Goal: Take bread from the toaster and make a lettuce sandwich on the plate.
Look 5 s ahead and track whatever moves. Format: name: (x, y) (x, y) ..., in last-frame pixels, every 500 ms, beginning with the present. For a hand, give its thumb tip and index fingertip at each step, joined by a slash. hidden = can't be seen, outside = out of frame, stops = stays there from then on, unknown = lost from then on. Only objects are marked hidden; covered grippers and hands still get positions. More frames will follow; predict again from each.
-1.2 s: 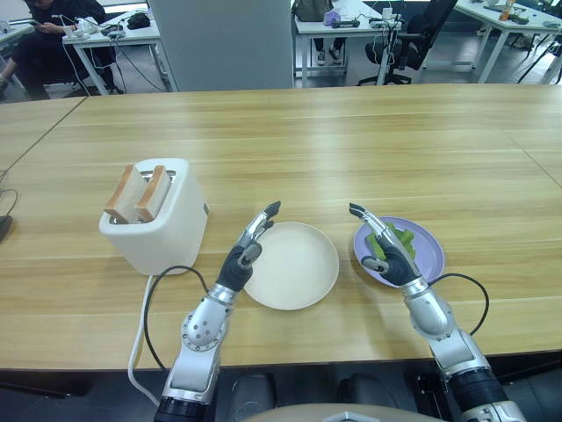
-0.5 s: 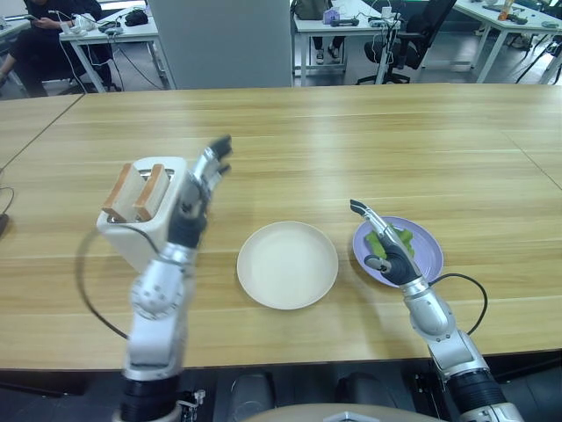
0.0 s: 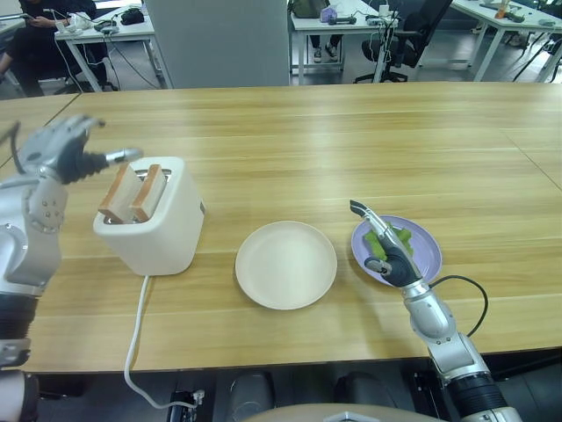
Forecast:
slice of white bread: (129, 201) (129, 201) (122, 175) (127, 142) (191, 117) (289, 228) (300, 260) (304, 263) (304, 263) (305, 262) (308, 261)
green lettuce leaf: (393, 249) (393, 249) (393, 249) (393, 249) (393, 249) (391, 247) (384, 245) (352, 238) (299, 249) (286, 266) (295, 266)
left robot hand: (142, 153)/(104, 122) (133, 201)/(107, 184) (124, 169)/(105, 152) (125, 132)/(110, 112) (180, 107)/(163, 83) (281, 213)/(272, 197) (293, 243)/(283, 222) (294, 234)/(283, 192) (250, 204)/(223, 150) (188, 195)/(145, 150) (168, 201)/(124, 167)
right robot hand: (365, 262)/(350, 207) (365, 264)/(350, 208) (366, 262)/(353, 208) (373, 261)/(366, 209) (401, 263)/(407, 220) (401, 268)/(404, 240) (409, 259)/(404, 245) (382, 239)/(378, 224) (327, 240)/(322, 225) (311, 256)/(304, 242) (314, 262)/(306, 237)

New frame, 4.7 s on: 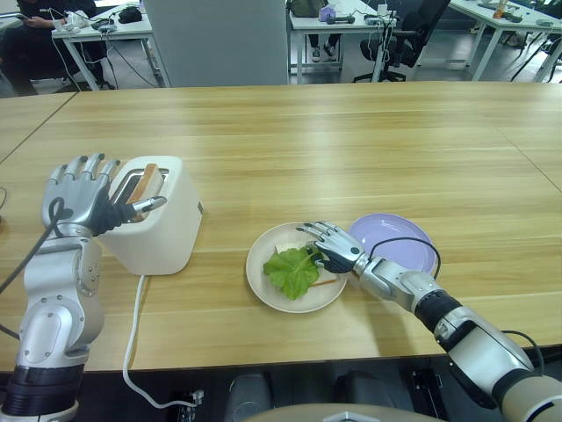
slice of white bread: (306, 262) (309, 260) (312, 259) (313, 259) (313, 259) (313, 259) (312, 258) (311, 255) (309, 250) (310, 247) (310, 236)
slice of white bread: (155, 200) (155, 200) (156, 197) (154, 136) (260, 181) (311, 236) (315, 251) (311, 252) (309, 247) (310, 244) (310, 233)
green lettuce leaf: (292, 270) (297, 263) (302, 259) (303, 258) (303, 258) (303, 258) (302, 257) (302, 253) (303, 247) (302, 243) (303, 232)
round beige plate: (297, 267) (300, 265) (303, 265) (304, 265) (304, 265) (304, 265) (304, 263) (303, 259) (304, 253) (305, 251) (306, 239)
left robot hand: (166, 200)/(119, 162) (169, 202)/(127, 170) (163, 200)/(137, 176) (153, 136)/(133, 111) (250, 166)/(242, 148) (301, 215)/(297, 203) (304, 231)/(299, 220) (303, 240)/(296, 221) (299, 242)/(293, 216) (284, 232)/(285, 219) (277, 231)/(281, 221)
right robot hand: (316, 262)/(308, 248) (313, 262)/(305, 230) (321, 260)/(316, 215) (337, 258)/(333, 204) (348, 280)/(336, 211) (340, 315)/(317, 243) (330, 322)/(308, 261) (320, 313)/(303, 264) (319, 293)/(306, 257) (332, 273)/(322, 257) (332, 259)/(324, 251)

